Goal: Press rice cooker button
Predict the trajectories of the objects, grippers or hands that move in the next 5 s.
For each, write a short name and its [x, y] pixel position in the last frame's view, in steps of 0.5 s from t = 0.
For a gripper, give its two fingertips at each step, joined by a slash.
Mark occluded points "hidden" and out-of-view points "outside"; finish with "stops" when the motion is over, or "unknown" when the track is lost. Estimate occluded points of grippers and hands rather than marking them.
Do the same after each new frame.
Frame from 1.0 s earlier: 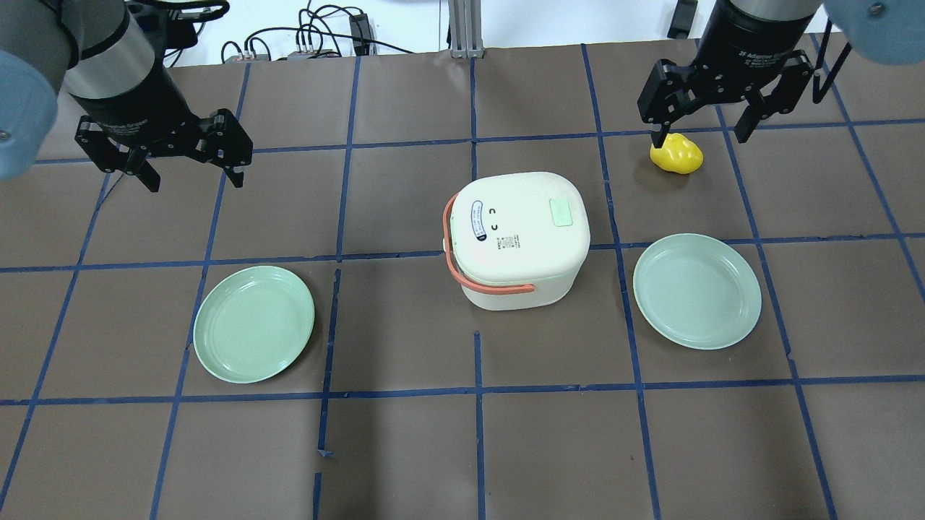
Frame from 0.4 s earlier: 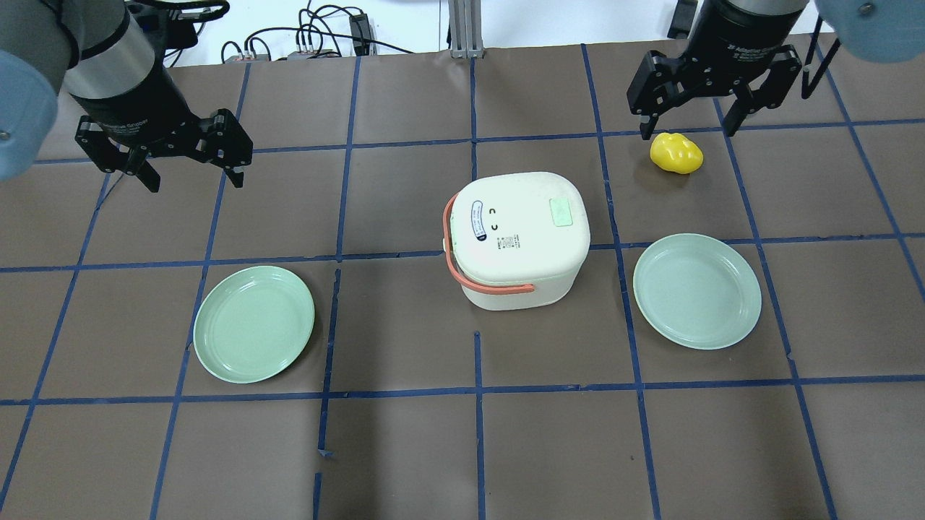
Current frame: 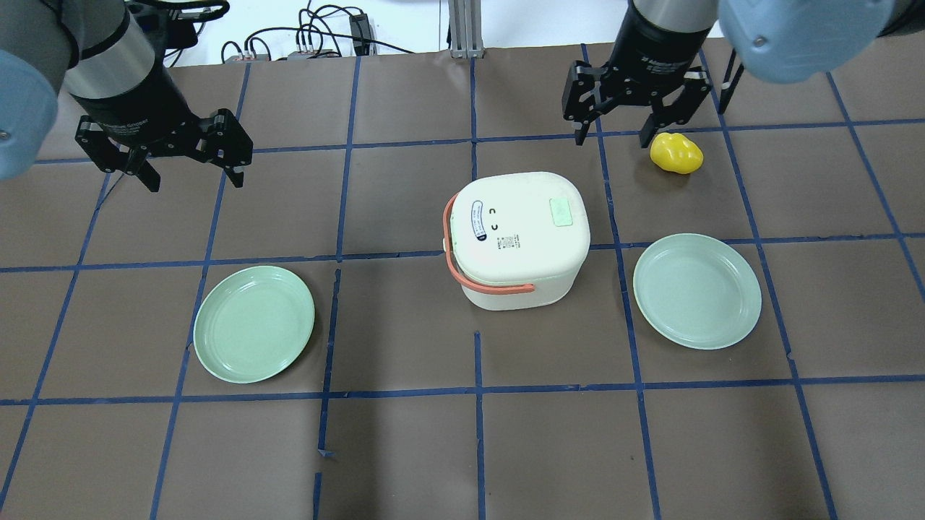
robot's right gripper: [580, 139]/[641, 142] [566, 177]/[570, 178] [564, 195]/[565, 195] [564, 194]/[564, 194] [564, 194]/[565, 194] [563, 197]/[564, 197] [562, 203]/[563, 203] [562, 205]/[563, 205] [563, 187]/[569, 187] [566, 184]/[572, 185] [562, 199]/[565, 200]

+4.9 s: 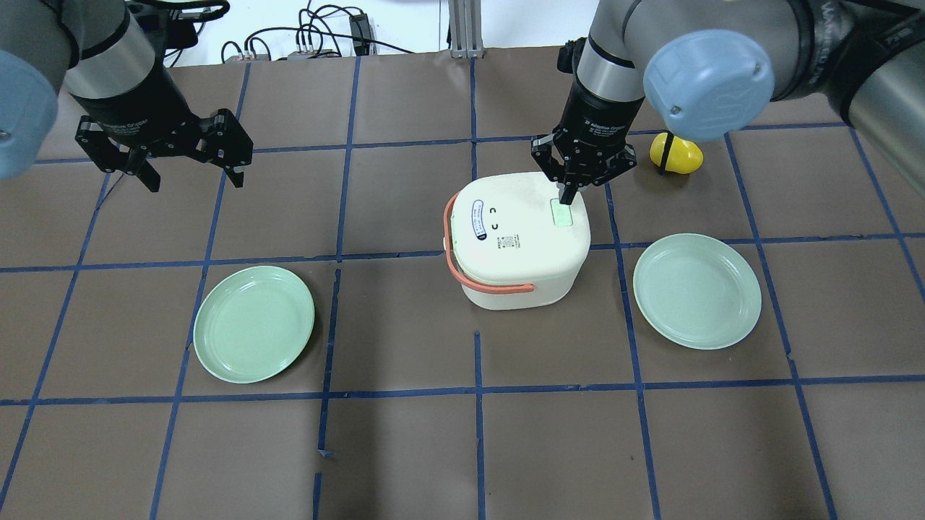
robot's right gripper: [563, 198]/[567, 199] [560, 201]/[563, 201] [559, 201]/[562, 201] [558, 201]/[561, 201] [559, 199]/[561, 199] [559, 201]/[562, 201] [559, 208]/[562, 208] [561, 200]/[566, 201] [576, 126]/[604, 127] [608, 106]/[681, 99] [627, 133]/[702, 125]

